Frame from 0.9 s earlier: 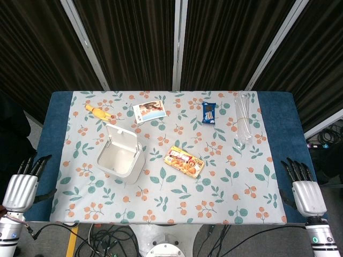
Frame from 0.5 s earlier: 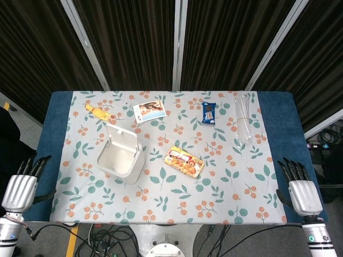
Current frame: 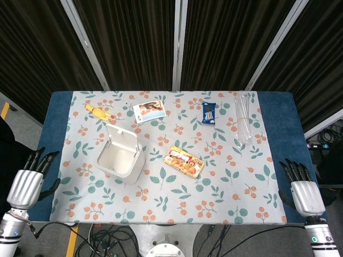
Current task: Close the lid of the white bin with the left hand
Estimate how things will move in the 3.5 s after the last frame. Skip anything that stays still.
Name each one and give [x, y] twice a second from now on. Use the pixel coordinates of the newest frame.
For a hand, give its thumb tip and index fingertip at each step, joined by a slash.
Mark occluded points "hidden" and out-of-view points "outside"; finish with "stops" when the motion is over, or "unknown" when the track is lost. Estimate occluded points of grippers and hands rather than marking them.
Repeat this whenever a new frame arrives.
white bin lid: [122, 138] [122, 138] [122, 138] [122, 139] [120, 149] [118, 154] stops
left robot hand: [59, 179]/[59, 152] [79, 155]/[95, 131] [106, 148]/[125, 125] [114, 148]/[134, 126] [104, 160]/[122, 141] [98, 168]/[116, 152] [96, 168]/[113, 151] [74, 170]/[80, 148]

